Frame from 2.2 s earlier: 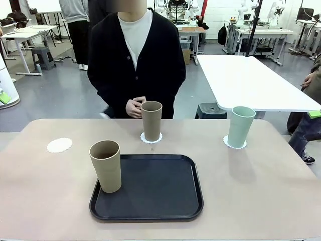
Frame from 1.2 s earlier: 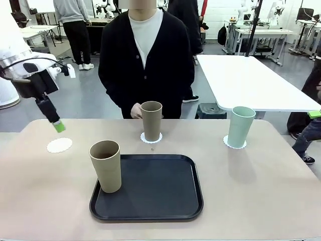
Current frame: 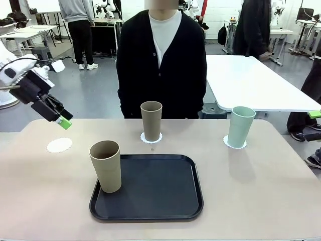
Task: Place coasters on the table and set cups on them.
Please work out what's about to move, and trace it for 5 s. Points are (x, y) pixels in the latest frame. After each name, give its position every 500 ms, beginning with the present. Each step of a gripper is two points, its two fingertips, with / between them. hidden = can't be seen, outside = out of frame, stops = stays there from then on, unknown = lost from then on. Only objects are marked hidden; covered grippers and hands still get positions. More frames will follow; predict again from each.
robot's left gripper: (69, 128)/(72, 120) (63, 130)/(68, 122) (65, 144)/(75, 130) (66, 146)/(76, 132) (65, 150)/(77, 135) (71, 165)/(84, 145) (76, 170)/(88, 152) (83, 173)/(95, 155) (91, 176)/(104, 158) (95, 177)/(109, 159) (99, 179)/(113, 160)

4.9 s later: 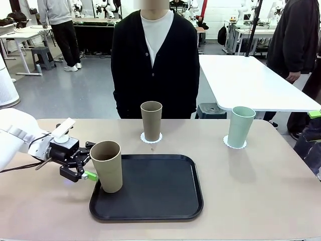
tan plastic cup: (107, 166) (109, 166) (110, 166) (111, 166) (112, 166) (109, 153) (93, 93) (90, 88) (82, 86) (48, 78) (31, 74)
robot's left gripper: (98, 178)/(112, 160) (102, 179)/(115, 160) (104, 181)/(118, 162) (107, 181)/(121, 162) (117, 176)/(122, 169) (109, 167)/(120, 152) (94, 106)/(105, 95) (91, 101)/(102, 90) (87, 99)/(98, 88) (45, 86)/(55, 76) (28, 83)/(36, 73)

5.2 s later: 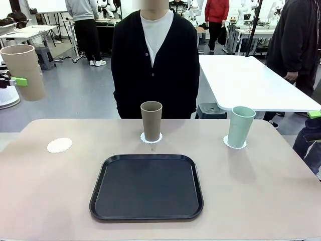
tan plastic cup: (25, 72) (28, 76) (34, 82) (38, 100) (43, 115) (49, 122) (51, 125) (51, 126) stops
robot's left gripper: (29, 83)/(36, 73) (29, 84)/(37, 74) (38, 91)/(45, 83) (41, 108)/(49, 101) (43, 126)/(52, 117) (51, 130)/(60, 121) (52, 134)/(61, 124) stops

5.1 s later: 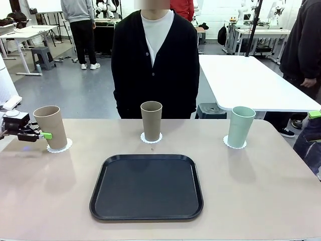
robot's left gripper: (53, 136)/(61, 126) (53, 139)/(62, 129) (51, 141)/(61, 129) (50, 144)/(61, 131) (49, 145)/(60, 133) (47, 146)/(59, 134) (41, 143)/(53, 131) (29, 140)/(39, 129) outside/(6, 117) outside (25, 114)/(12, 106)

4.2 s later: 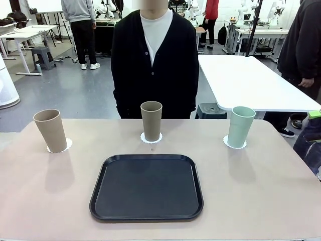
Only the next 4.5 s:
robot's left gripper: outside outside (31, 117)/(16, 109) (27, 114)/(13, 105) (31, 115)/(16, 108) (16, 118)/(16, 128) outside outside outside outside

